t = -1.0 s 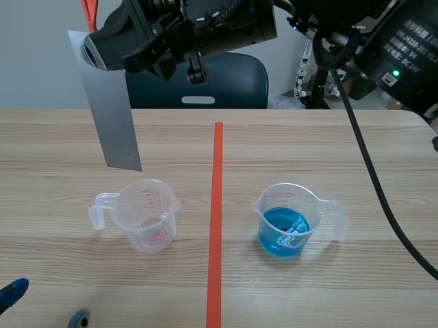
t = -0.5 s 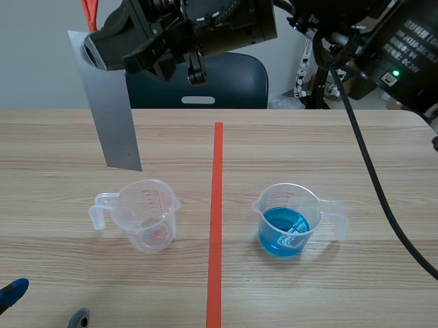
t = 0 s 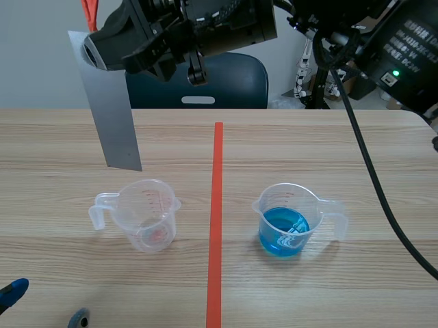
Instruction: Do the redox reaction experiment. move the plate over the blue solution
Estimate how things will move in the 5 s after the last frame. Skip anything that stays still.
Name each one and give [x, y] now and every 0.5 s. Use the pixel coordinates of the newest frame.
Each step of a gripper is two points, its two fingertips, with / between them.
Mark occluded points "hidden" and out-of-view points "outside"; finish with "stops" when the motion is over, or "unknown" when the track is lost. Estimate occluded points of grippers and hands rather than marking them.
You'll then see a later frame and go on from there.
gray metal plate with red strap: [109, 100] [128, 90] [186, 76] [265, 83] [313, 85] [303, 102] [337, 111] [329, 139] [338, 140] [346, 141] [347, 137]
robot's left gripper: [25, 289]/[76, 313] [19, 290]/[69, 315] outside outside outside [91, 122]/[91, 126] [165, 133]/[165, 133] [187, 136]/[187, 136] [230, 152]/[230, 152] [238, 159]/[238, 159] [237, 170]/[237, 170]
robot's right gripper: [95, 52]/[95, 51] [101, 23]/[101, 23] [186, 35]/[186, 35] [265, 34]/[266, 34] [315, 37]/[315, 37] [305, 54]/[306, 54] [340, 71]/[341, 71] [345, 102]/[345, 102] [385, 100]/[385, 100] [371, 106]/[371, 105] [374, 92]/[374, 92]

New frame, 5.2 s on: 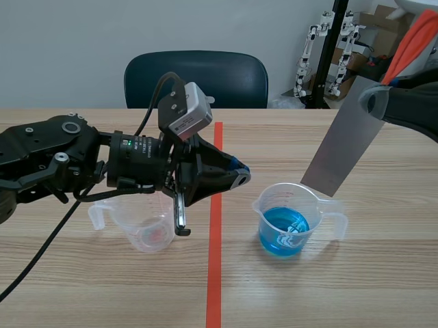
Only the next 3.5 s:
gray metal plate with red strap: [347, 135] [342, 143] stops
robot's right gripper: [373, 97]/[373, 97] [365, 106]/[365, 106] stops

